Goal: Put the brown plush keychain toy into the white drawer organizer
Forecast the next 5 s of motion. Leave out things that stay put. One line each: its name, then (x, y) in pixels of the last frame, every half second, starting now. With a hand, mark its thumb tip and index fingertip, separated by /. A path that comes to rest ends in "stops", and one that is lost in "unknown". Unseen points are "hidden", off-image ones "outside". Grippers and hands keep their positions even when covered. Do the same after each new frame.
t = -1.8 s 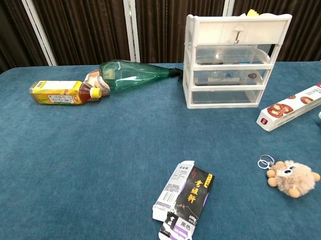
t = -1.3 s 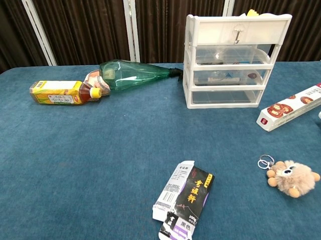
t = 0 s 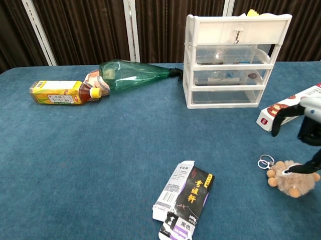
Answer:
brown plush keychain toy: (293, 178) (293, 178) (293, 178) (294, 179) (295, 179) (296, 179) (296, 179) (297, 180) (299, 181) (300, 181) (283, 156)
robot hand: (288, 170)/(274, 135) (259, 170)/(249, 141) (259, 169)/(253, 147) (260, 170)/(257, 153) (261, 168)/(261, 156) (261, 167)/(263, 160) (262, 165)/(266, 158) (263, 167)/(263, 155) (267, 169)/(263, 154) (270, 165)/(270, 153) (263, 137)/(262, 124)

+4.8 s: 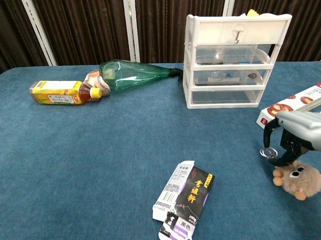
brown plush keychain toy: (298, 178) (261, 124) (240, 82) (234, 71) (232, 65) (242, 63) (246, 65) (238, 66) (232, 67) (231, 70) (229, 77)
robot hand: (268, 160)/(267, 147) (254, 103)/(254, 89) (240, 62)/(242, 47) (233, 51)/(235, 36) (232, 45)/(234, 30) (242, 41)/(245, 26) (249, 42)/(255, 27) (244, 44)/(249, 29) (236, 44)/(242, 30) (233, 46)/(240, 33) (233, 49)/(241, 38)

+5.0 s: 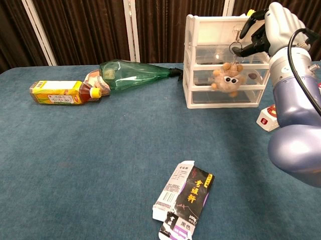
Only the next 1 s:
robot hand: (233, 49)/(241, 38) (233, 50)/(241, 30) (263, 52)/(270, 23)

